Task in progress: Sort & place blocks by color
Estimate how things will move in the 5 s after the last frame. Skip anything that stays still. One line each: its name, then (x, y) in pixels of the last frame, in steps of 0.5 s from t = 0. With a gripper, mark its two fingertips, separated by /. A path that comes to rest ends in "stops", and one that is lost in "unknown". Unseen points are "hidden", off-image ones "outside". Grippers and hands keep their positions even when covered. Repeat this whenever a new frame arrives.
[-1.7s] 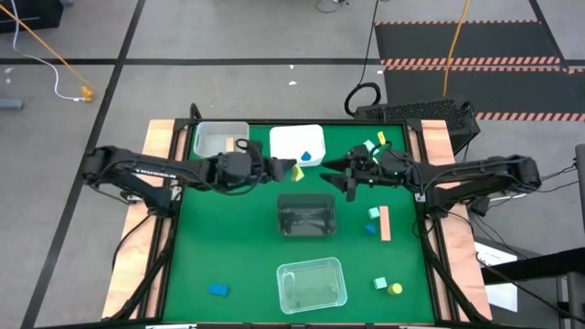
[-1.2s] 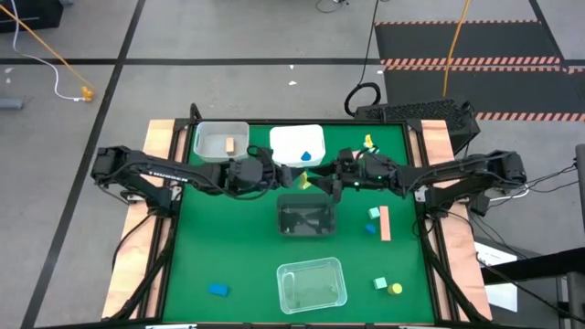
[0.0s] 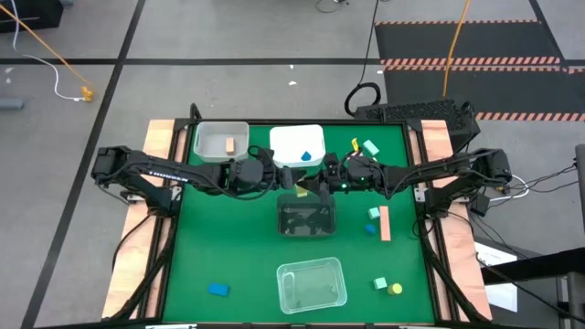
yellow arch block: (301, 188) (306, 196) (311, 204) (316, 210) (317, 212) (316, 214) (309, 217) (300, 218) stops
robot's left gripper: (299, 170)/(306, 171) (299, 168)/(307, 170) (313, 172)/(313, 176) (308, 226)/(304, 231) (261, 277)/(271, 279) (226, 282)/(240, 281) (217, 278)/(231, 281) (217, 280)/(221, 296) (227, 281)/(220, 297) (224, 282)/(218, 298) (223, 284)/(222, 292)
robot's right gripper: (298, 182)/(298, 181) (303, 197)/(303, 197) (311, 204)/(311, 204) (312, 208)/(312, 207) (316, 210)/(316, 208) (312, 214)/(312, 212) (310, 217)/(310, 210) (306, 219)/(305, 207) (313, 229)/(312, 215) (315, 236)/(314, 222) (315, 236)/(314, 222)

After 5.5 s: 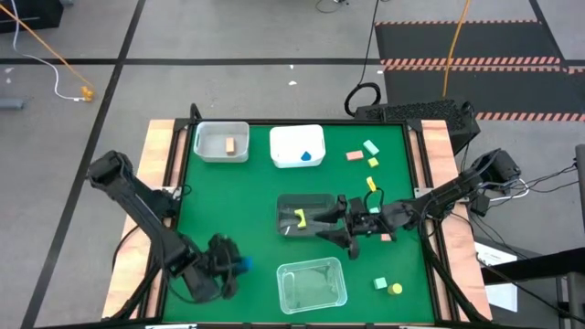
blue rectangular block: (243, 265) (271, 215) (294, 170) (299, 147) (303, 129) (308, 128) (310, 131) (312, 131) (315, 128) (314, 131) (314, 134)
robot's left gripper: (249, 259)/(251, 267) (286, 197)/(289, 203) (296, 159)/(299, 162) (305, 138)/(306, 138) (303, 125)/(304, 124) (309, 126)/(309, 126) (311, 131)/(311, 130) (312, 133)/(313, 132) (312, 134)/(313, 132) (322, 150)/(320, 150) (318, 145)/(312, 150)
robot's right gripper: (317, 229)/(314, 217) (325, 213)/(324, 198) (330, 179)/(339, 164) (325, 156)/(333, 143) (311, 145)/(320, 132) (306, 145)/(313, 132) (307, 143)/(311, 136) (317, 137)/(318, 135) (320, 132)/(321, 131) (325, 124)/(326, 123) (323, 126)/(324, 125)

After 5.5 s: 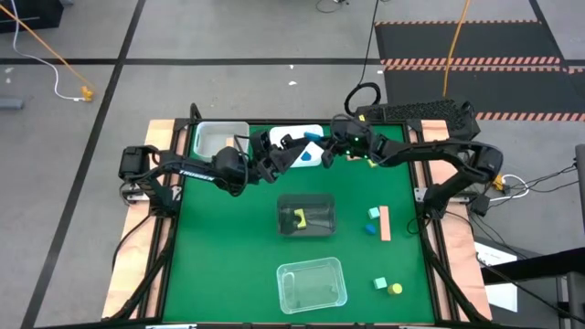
blue rectangular block: (313, 137) hidden hidden hidden hidden (289, 157) stops
small blue block: (305, 156) (307, 150) (308, 143) (309, 139) (309, 139) (309, 139) (309, 139) (309, 139) (309, 139) (309, 139) hidden
pink rectangular block: (355, 155) hidden hidden hidden hidden (355, 155) (355, 155) (355, 155) (354, 155) (352, 147) (344, 132)
robot's left gripper: (310, 139)/(303, 148) (310, 139)/(303, 146) (311, 139)/(303, 146) (312, 145)/(303, 152) (312, 143)/(304, 152) (310, 134)/(303, 142) (310, 135)/(303, 144) (309, 126)/(301, 133) (309, 126)/(301, 133) (312, 128)/(306, 135) (319, 136)/(318, 147)
robot's right gripper: (315, 140)/(316, 139) (313, 143)/(314, 142) (311, 148)/(313, 146) (312, 142)/(316, 137) (347, 140)/(353, 134) (355, 158)/(359, 151) (353, 158)/(356, 149) (350, 156)/(352, 147) (351, 161)/(354, 155) (351, 155)/(354, 152) (341, 128)/(344, 126)

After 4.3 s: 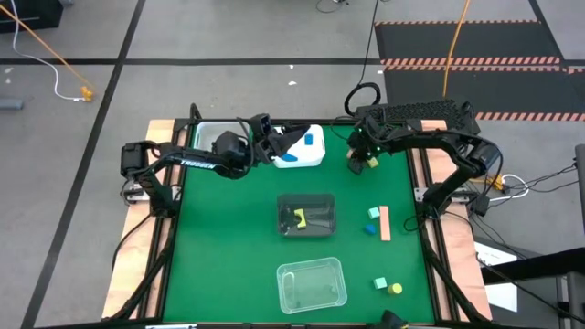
pink rectangular block: (354, 154) (348, 138) (333, 123) (318, 126) (313, 131) (312, 132) (311, 132) (310, 131) (309, 129) (301, 121) (265, 104)
robot's left gripper: (309, 126)/(302, 133) (316, 132)/(312, 138) (318, 138)/(324, 154) (308, 128)/(318, 143) (304, 123)/(315, 137) (300, 124)/(312, 137) (302, 128)/(312, 139) (306, 135)/(309, 138) (307, 137)/(310, 140) (298, 127)/(301, 129) (264, 104)/(267, 105)
robot's right gripper: (352, 159)/(354, 155) (348, 142)/(351, 139) (329, 117)/(330, 116) (318, 119)/(318, 119) (311, 128)/(311, 128) (310, 130)/(310, 130) (310, 131)/(310, 130) (310, 131)/(310, 130) (311, 133)/(311, 129) (322, 145)/(324, 136) (348, 147)/(358, 140)

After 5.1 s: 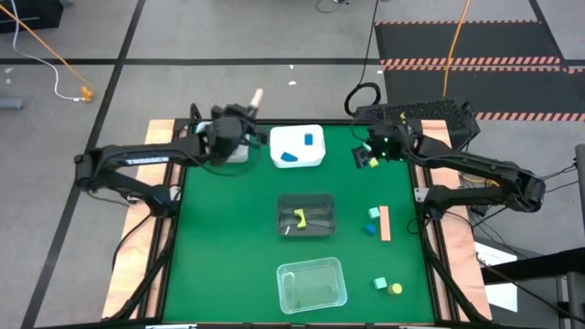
pink rectangular block: (256, 100) hidden hidden hidden hidden (215, 153) (215, 153) (215, 153) (215, 153) hidden (215, 153)
yellow cube: (373, 162) (373, 162) (373, 162) (373, 162) hidden hidden hidden hidden hidden (329, 140) (325, 147)
robot's left gripper: (253, 107)/(256, 108) (220, 140)/(223, 140) (219, 150)/(223, 150) (219, 151)/(222, 151) (220, 151)/(230, 150) (240, 122)/(249, 121) (241, 107)/(246, 108) (244, 113)/(249, 114) (256, 126)/(259, 128) (279, 138)/(285, 151) (298, 137)/(303, 152)
robot's right gripper: (353, 148)/(365, 142) (364, 148)/(377, 141) (364, 147)/(378, 142) (360, 144)/(373, 139) (364, 148)/(378, 143) (371, 156)/(385, 153) (368, 159)/(381, 155) (367, 164)/(375, 162) (355, 158)/(359, 157) (328, 138)/(329, 139) (324, 147)/(324, 148)

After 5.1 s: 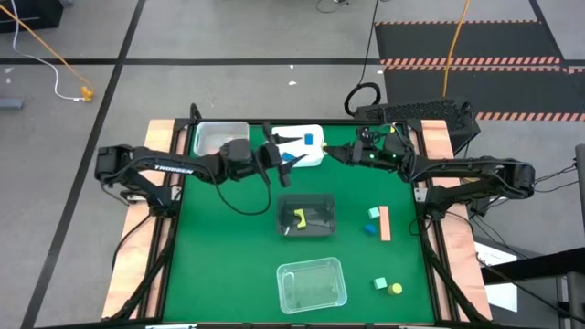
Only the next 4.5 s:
yellow cube: (324, 148) (325, 147) (325, 146) (325, 147) (325, 146) (320, 160) (310, 198) (304, 211) (303, 212) (317, 216)
robot's left gripper: (303, 138)/(308, 153) (324, 140)/(329, 155) (325, 133)/(331, 148) (325, 141)/(328, 150) (326, 142)/(329, 151) (321, 156)/(324, 164) (310, 199)/(313, 206) (304, 211)/(308, 217) (304, 211)/(309, 217) (302, 207)/(314, 218)
robot's right gripper: (324, 147)/(324, 148) (325, 145)/(324, 146) (324, 148)/(324, 149) (324, 149)/(324, 149) (328, 150)/(325, 149) (342, 157)/(341, 154) (357, 196)/(361, 193) (376, 222)/(381, 218) (385, 218)/(392, 213) (384, 217)/(392, 213)

